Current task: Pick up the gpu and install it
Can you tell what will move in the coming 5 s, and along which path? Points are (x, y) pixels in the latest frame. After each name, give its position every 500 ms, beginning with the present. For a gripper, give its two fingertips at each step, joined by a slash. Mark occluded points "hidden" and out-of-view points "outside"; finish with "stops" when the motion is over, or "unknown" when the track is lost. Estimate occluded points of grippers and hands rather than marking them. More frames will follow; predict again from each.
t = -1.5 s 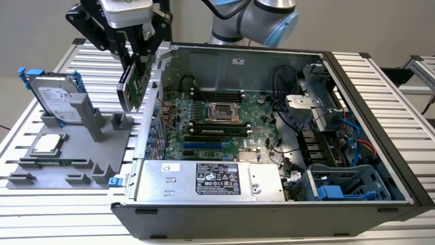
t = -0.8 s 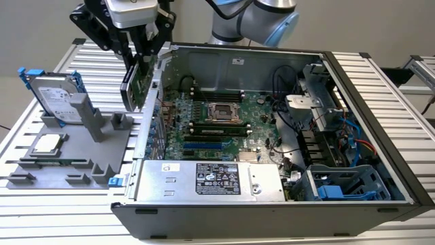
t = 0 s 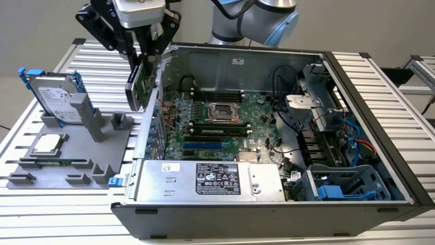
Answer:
graphics card: (143, 78) (145, 78) (147, 78) (149, 77) (151, 77) (154, 77) (156, 76) (159, 76) (161, 76) (164, 75) (167, 75)
gripper: (146, 70)/(146, 70) (148, 70)/(148, 70) (150, 70)/(150, 70) (153, 70)/(153, 70) (155, 70)/(155, 70) (157, 69)/(157, 69) (160, 69)/(160, 69) (163, 69)/(163, 69) (166, 69)/(166, 69) (169, 68)/(169, 68) (172, 68)/(172, 68)

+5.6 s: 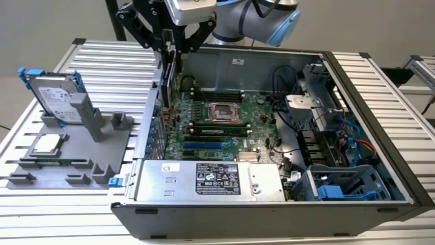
graphics card: (171, 74) (175, 73) (179, 73) (184, 72) (189, 71) (194, 71) (198, 70) (203, 69) (207, 69) (212, 68) (216, 67)
gripper: (176, 67)/(176, 67) (180, 67)/(180, 67) (184, 66)/(184, 66) (188, 65)/(188, 65) (193, 65)/(193, 65) (197, 64)/(197, 64) (201, 63)/(201, 63) (206, 62)/(206, 62) (210, 62)/(210, 62) (214, 61)/(214, 61) (218, 60)/(218, 60)

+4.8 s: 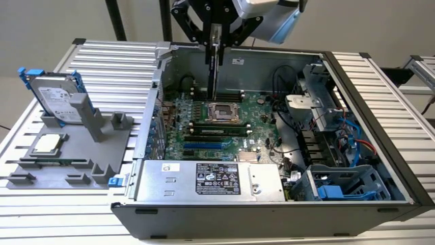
graphics card: (214, 67) (219, 67) (222, 66) (226, 65) (229, 65) (231, 64) stops
gripper: (217, 61)/(217, 61) (221, 60)/(221, 60) (224, 59)/(224, 59) (228, 59)/(228, 59) (231, 58)/(231, 58) (234, 58)/(234, 58) stops

